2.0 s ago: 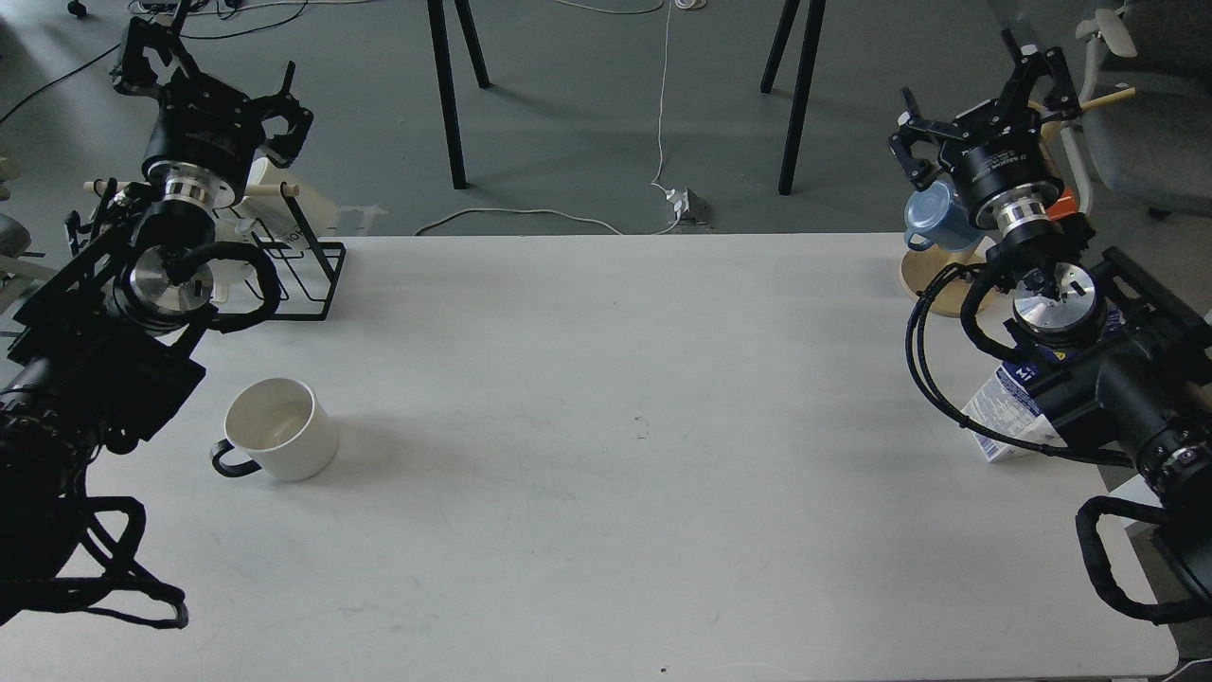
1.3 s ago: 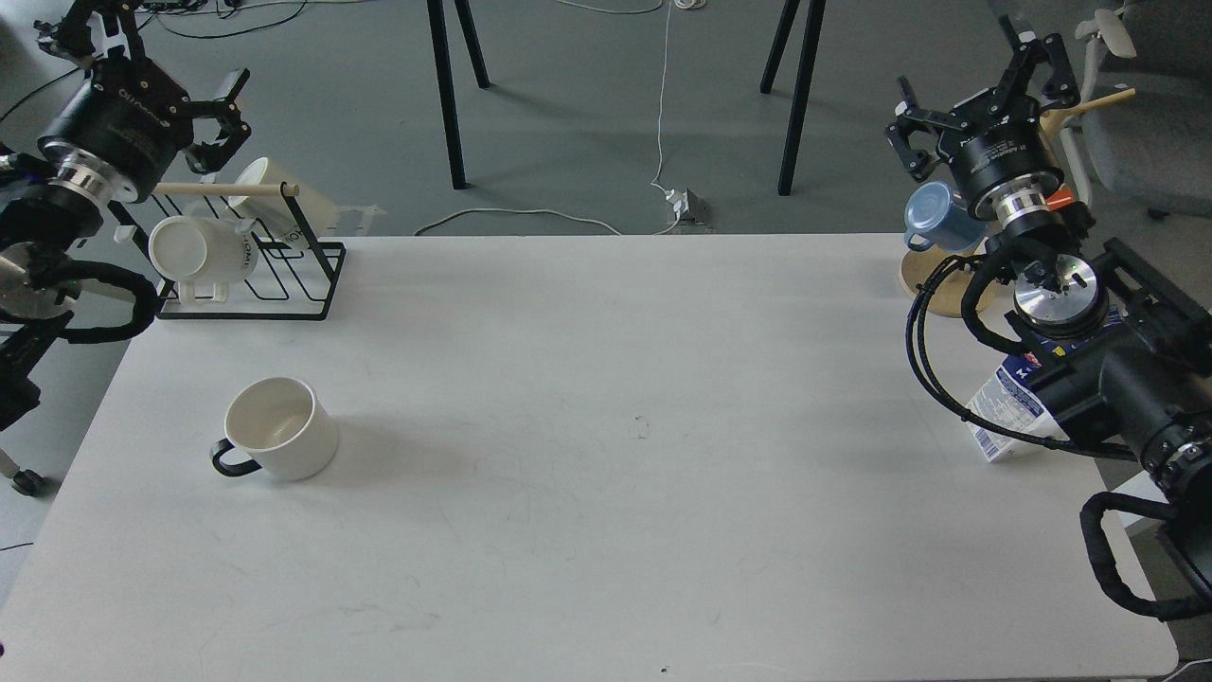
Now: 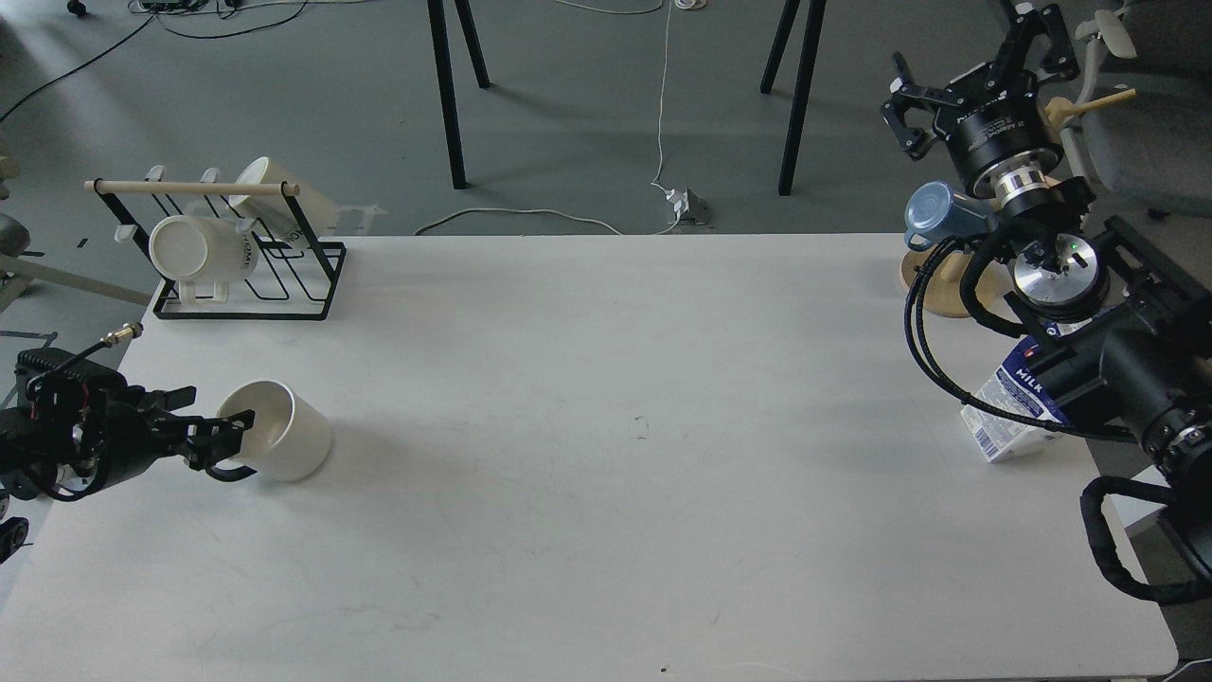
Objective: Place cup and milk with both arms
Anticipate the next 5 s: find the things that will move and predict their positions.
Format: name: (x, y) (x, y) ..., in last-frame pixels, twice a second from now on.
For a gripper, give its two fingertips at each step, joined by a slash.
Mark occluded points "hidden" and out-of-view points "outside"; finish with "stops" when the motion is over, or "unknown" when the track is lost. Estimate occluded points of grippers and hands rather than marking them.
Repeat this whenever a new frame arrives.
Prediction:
white mug with black handle: (275, 430) (258, 421) (349, 355) (469, 387) (571, 433) (614, 454) stops
robot's left gripper: (233, 414)/(198, 400) (217, 397)/(217, 397) (305, 327)/(305, 327) (545, 384)/(544, 383) (605, 401)/(603, 399) (615, 427)/(580, 387) (598, 237)/(545, 245) (403, 24)/(416, 105) outside/(342, 82) (310, 8)/(337, 95) (295, 29)/(320, 113)
robot's right gripper: outside/(895, 56) (984, 3)/(892, 62) (987, 3)/(894, 62) outside outside outside outside outside/(1116, 132) (1206, 293)/(1092, 333) (1162, 424)/(1059, 449) (1167, 433)/(1065, 449)

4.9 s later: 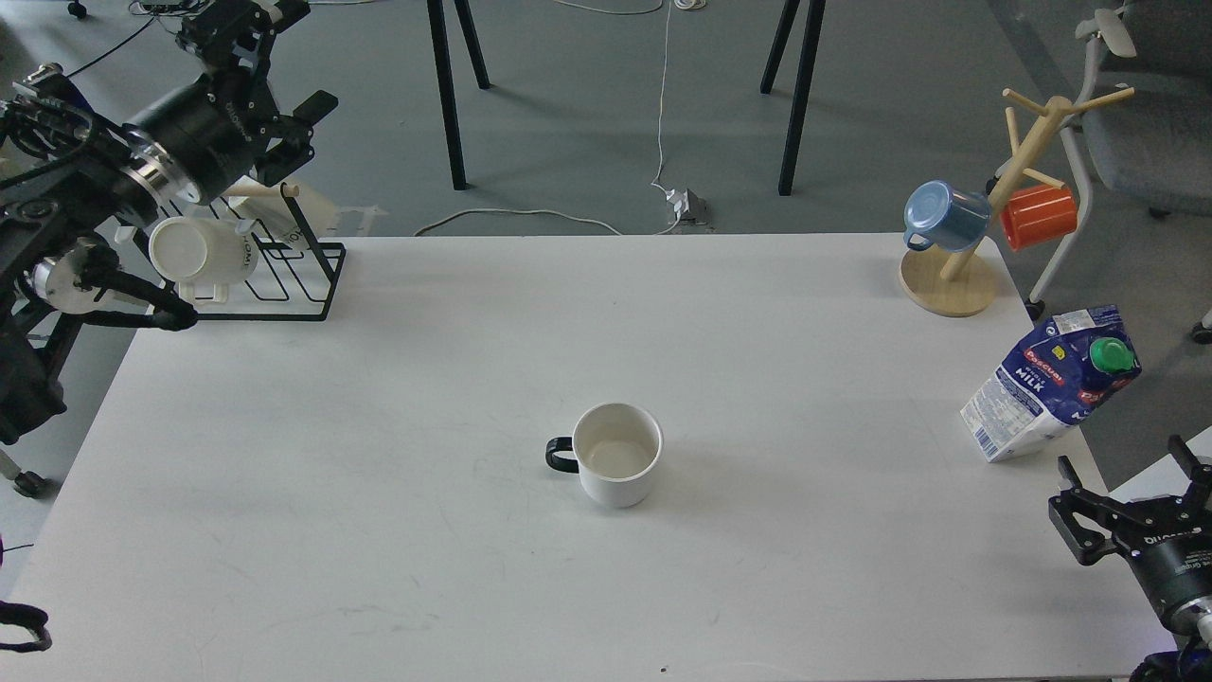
blue and white milk carton: (1047, 385) (1047, 385) (1047, 385) (1038, 379) (1024, 371) (894, 352) (748, 380) (697, 408) stops
robot's left gripper: (300, 23)/(325, 108) (282, 43)/(307, 125) (276, 41)/(301, 124) (275, 42)/(300, 124) (275, 45)/(299, 127) (269, 45)/(294, 127) (278, 48)/(302, 129) (280, 55)/(302, 136) (282, 56)/(304, 137) (265, 50)/(289, 132) (188, 60)/(262, 134)
robot's right gripper: (1168, 441)/(1065, 458) (1148, 408)/(1048, 424) (1147, 385)/(1048, 399) (1111, 376)/(1034, 386) (1065, 368)/(1034, 372) (904, 332)/(875, 342) (735, 388)/(709, 402) (721, 400)/(672, 428) (737, 411)/(664, 453) (801, 455)/(729, 503) (1065, 185)/(957, 231)

